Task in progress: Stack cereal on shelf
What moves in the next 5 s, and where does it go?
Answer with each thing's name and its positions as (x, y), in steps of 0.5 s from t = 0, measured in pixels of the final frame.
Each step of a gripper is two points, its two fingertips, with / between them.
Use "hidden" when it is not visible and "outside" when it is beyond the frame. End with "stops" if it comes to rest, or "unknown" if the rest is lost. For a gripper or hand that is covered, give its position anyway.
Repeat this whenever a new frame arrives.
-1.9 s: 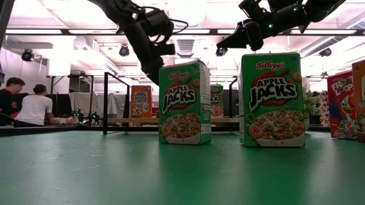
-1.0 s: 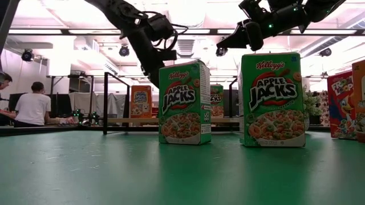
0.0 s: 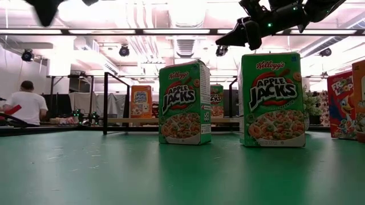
orange Mini Wheats cereal box: hidden hidden hidden hidden hidden (89, 55) (130, 58) (139, 69) (137, 85) (137, 93) (139, 97)
robot's left gripper: (44, 26)/(46, 24) outside outside outside outside (62, 35)/(66, 29) (129, 42)/(129, 41) (139, 56)/(138, 57) (140, 73)/(138, 75) (140, 82)/(138, 83) (141, 81)/(139, 83)

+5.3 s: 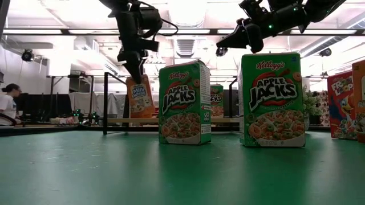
robot's left gripper: (142, 81)/(140, 83) (142, 81)/(140, 83) (148, 68)/(147, 69) (150, 74)/(150, 75) (147, 78)/(147, 78) (145, 82)/(145, 82) (143, 82)/(143, 82) (143, 73)/(143, 73) (131, 83)/(131, 83) stops

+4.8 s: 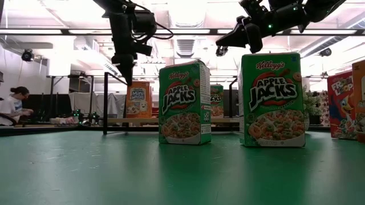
green Apple Jacks cereal box: (272, 100) (272, 100) (272, 100) (272, 100) (272, 100) (272, 100) (272, 100) (272, 100) (271, 100) (272, 98) (248, 77)
robot's left gripper: (131, 85)/(131, 85) (131, 85)/(131, 85) (145, 63)/(145, 63) (153, 25)/(153, 25) (148, 37)/(148, 37) (150, 36)/(150, 36) (151, 31)/(151, 31) stops
robot's right gripper: (215, 44)/(215, 44) (215, 44)/(215, 44) (215, 43)/(215, 43) (213, 32)/(213, 32) (234, 5)/(234, 5) (258, 5)/(258, 6) (266, 46)/(266, 47) (267, 44)/(259, 57) (285, 72)/(270, 80) (279, 68)/(270, 73) (264, 48)/(255, 53)

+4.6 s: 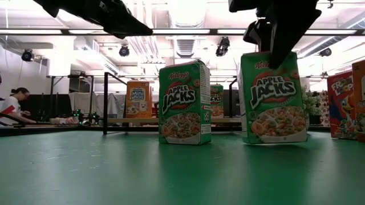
green Apple Jacks cereal box: (272, 98) (241, 72) (219, 67) (214, 86) (215, 95) (217, 96) (218, 97) stops
robot's right gripper: (279, 68)/(270, 73) (256, 43)/(248, 48) (220, 49)/(217, 50) (217, 78)/(215, 79) (218, 83)/(216, 83) (217, 83)/(214, 83) (217, 83)/(214, 84) (213, 83)/(211, 83) (210, 80)/(209, 81) (214, 79)/(213, 80) (215, 84)/(215, 84)

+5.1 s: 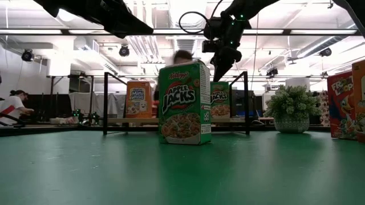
robot's left gripper: (152, 30)/(152, 30) (152, 30)/(152, 30) (152, 30)/(152, 30) (150, 22)/(150, 22) (140, 6)/(140, 6) (142, 11)/(142, 11) (143, 13)/(143, 13) stops
robot's right gripper: (215, 85)/(215, 85) (212, 86)/(212, 86) (213, 80)/(213, 80) (210, 50)/(210, 50) (237, 23)/(237, 24) (340, 22)/(340, 23) outside outside outside outside outside

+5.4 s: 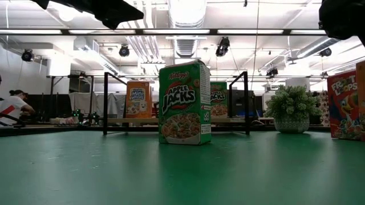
orange Mini Wheats cereal box: (362, 98) (355, 77) (287, 24) (216, 20) (173, 33) (165, 74) (158, 89) (161, 93) (165, 97) stops
robot's left gripper: (142, 15)/(142, 15) (142, 15)/(142, 15) (141, 11)/(141, 11) outside outside outside outside outside outside outside outside
robot's right gripper: outside outside outside/(306, 6) outside/(228, 9) (178, 18)/(182, 25) (168, 62)/(170, 63) (161, 77)/(162, 78) (160, 78)/(160, 78) (161, 81)/(162, 81) (164, 58)/(164, 59) (189, 68)/(189, 69)

